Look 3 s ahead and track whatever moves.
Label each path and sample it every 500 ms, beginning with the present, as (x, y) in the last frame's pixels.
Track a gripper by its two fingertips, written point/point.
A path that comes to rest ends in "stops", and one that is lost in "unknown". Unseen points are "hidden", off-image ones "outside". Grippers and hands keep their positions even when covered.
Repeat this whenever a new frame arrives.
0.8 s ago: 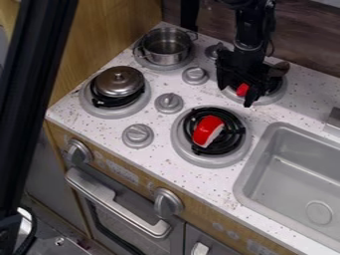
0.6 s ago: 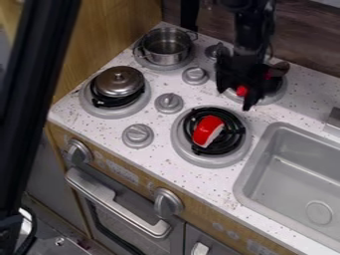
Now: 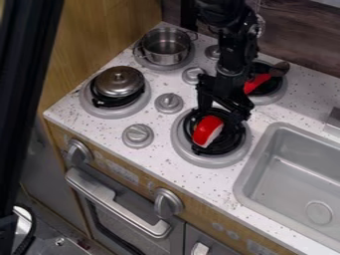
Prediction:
red and white toy sushi: (208, 131) (207, 128) (206, 115) (201, 102) (195, 94) stops
black robot gripper: (202, 117)/(229, 133) (194, 125)/(221, 137) (199, 109)/(219, 118) (196, 96)/(213, 105) (191, 89)/(208, 98) (189, 88)/(207, 98) (185, 90)/(208, 104)

